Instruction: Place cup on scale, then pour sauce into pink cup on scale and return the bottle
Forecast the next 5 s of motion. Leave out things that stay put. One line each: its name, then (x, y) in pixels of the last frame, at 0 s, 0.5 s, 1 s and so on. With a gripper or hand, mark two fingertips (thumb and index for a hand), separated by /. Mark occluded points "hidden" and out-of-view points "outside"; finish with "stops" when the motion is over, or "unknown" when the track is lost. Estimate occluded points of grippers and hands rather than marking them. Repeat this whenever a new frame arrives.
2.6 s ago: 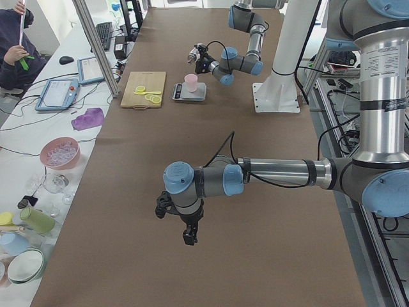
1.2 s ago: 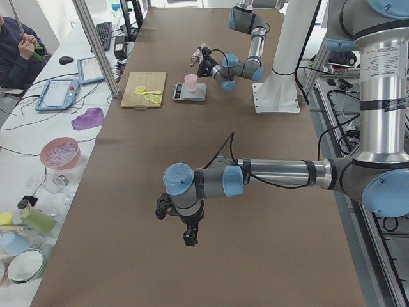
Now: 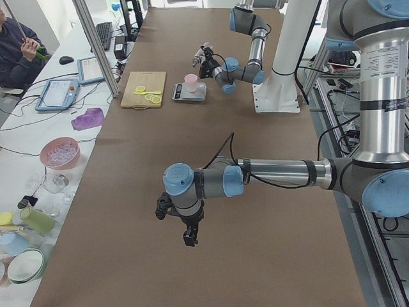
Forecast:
hand on the left: (29, 40)/(36, 44) (31, 40)/(38, 44) (31, 40)/(38, 44) (31, 40)/(37, 44) (30, 40)/(36, 44) (28, 40)/(34, 44) (27, 40)/(33, 44) (25, 40)/(31, 43) (23, 39)/(29, 42) stops

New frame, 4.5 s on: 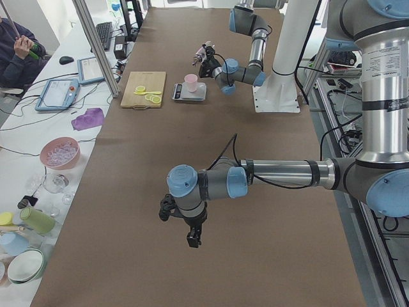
clear glass sauce bottle: (201, 53) (200, 49) (199, 45) (198, 42) (197, 41) (195, 41) (193, 42) (192, 46) (191, 50) (191, 52) (191, 53)
right gripper: (200, 54)/(203, 51) (199, 51)/(201, 46) (197, 47)/(199, 42) (196, 45)/(197, 40) (194, 46)/(195, 42) (192, 47)/(194, 43) (190, 49)/(192, 46) (189, 53)/(191, 49) (188, 56)/(190, 53) stops

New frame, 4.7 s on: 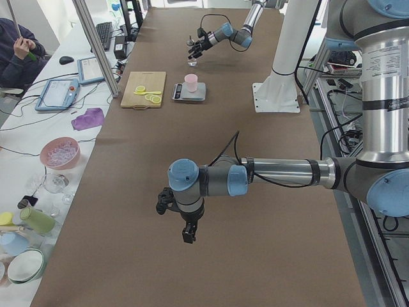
right gripper: (188, 59)/(190, 56) (188, 59)/(190, 56) (188, 59)/(189, 54) (188, 59)/(189, 52) (188, 59)/(189, 51) (188, 59)/(189, 51) (192, 58)/(192, 50) (197, 58)/(197, 50) (201, 55)/(200, 48) (204, 52)/(203, 44) (204, 46)/(203, 38)

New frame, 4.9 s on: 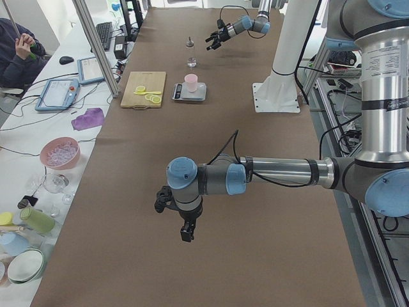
left gripper: (186, 241)/(189, 239) (187, 241)/(189, 239) (187, 242)/(190, 239) (188, 243)/(190, 240) (188, 244)/(191, 241) (189, 246)/(192, 243) (190, 248)/(193, 245) (190, 249)/(193, 246) (189, 247)/(192, 244) (188, 242)/(190, 239) (186, 236)/(189, 234)
right gripper: (206, 49)/(205, 42) (198, 35)/(197, 27) (191, 22)/(189, 14) (188, 15)/(186, 9) (188, 12)/(187, 6) (193, 12)/(192, 7) (197, 12)/(196, 7) (200, 12)/(199, 8) stops

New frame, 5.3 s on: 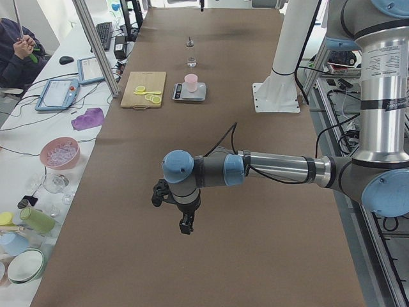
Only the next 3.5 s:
right gripper: (202, 11)/(202, 7) (202, 9)/(202, 6) (203, 8)/(203, 5) (204, 8)/(204, 5) (205, 7)/(205, 4) (207, 7)/(207, 4) stops
hand on the right: (23, 36)/(24, 39) (22, 36)/(22, 39) (21, 36)/(20, 40) (20, 36)/(18, 40) (19, 36)/(17, 39) (18, 35)/(15, 38) (18, 33)/(15, 36) (18, 31)/(15, 34)

